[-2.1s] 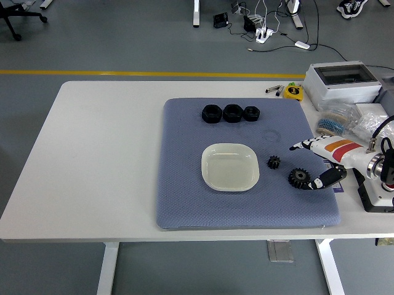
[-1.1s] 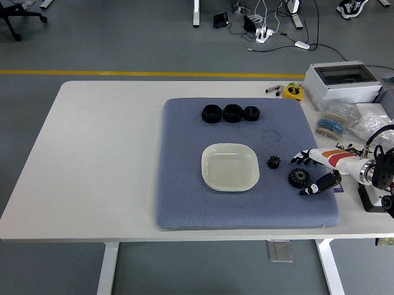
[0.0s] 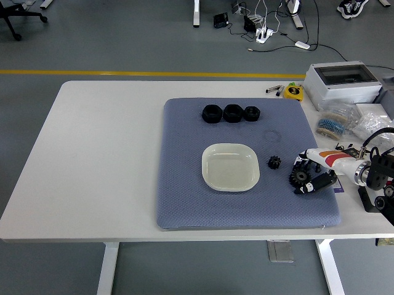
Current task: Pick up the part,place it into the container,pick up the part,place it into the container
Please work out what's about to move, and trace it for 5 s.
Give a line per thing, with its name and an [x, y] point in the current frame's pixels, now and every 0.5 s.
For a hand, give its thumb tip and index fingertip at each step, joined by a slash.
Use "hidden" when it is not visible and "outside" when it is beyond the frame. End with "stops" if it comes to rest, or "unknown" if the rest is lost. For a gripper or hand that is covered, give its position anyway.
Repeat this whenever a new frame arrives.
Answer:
large black gear: [300, 178] [299, 176] [292, 165] [268, 152] [239, 153] [232, 161] [233, 168] stops
white five-fingered robot hand: [294, 192]/[293, 170] [293, 187]/[294, 168] [284, 175]/[287, 157] [261, 164]/[262, 145] [234, 165]/[232, 145] [232, 174]/[228, 153] [239, 171]/[226, 139] [251, 164]/[238, 128] [273, 170]/[269, 144] [272, 173]/[270, 151] [268, 173]/[269, 154]

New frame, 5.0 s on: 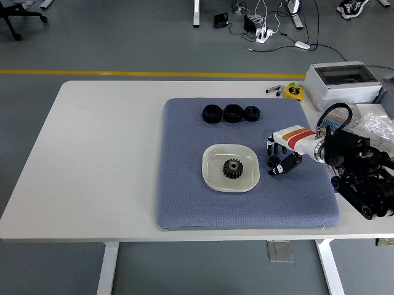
small black gear: [274, 162] [274, 161] [275, 163] [274, 164] [272, 159] [263, 153] [243, 153] [233, 156] [230, 160] [230, 163] [230, 163]
white five-fingered robot hand: [268, 173]/[269, 154] [267, 164]/[268, 156] [269, 169]/[269, 160] [268, 172]/[267, 161] [266, 167]/[266, 155] [257, 161]/[257, 149] [238, 160]/[237, 149] [228, 164]/[226, 152] [227, 166]/[223, 154] [226, 160]/[223, 149] [234, 136]/[233, 123]

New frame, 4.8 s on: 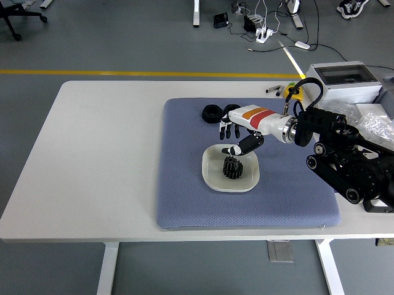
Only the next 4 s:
white five-fingered robot hand: [222, 151]/[222, 139] [252, 113]/[251, 99] [328, 87]/[318, 76] [392, 81]/[371, 83] [393, 110]/[370, 108] [393, 112]/[369, 111] [391, 111]/[367, 111] [389, 109]/[364, 109] [388, 108]/[362, 107]

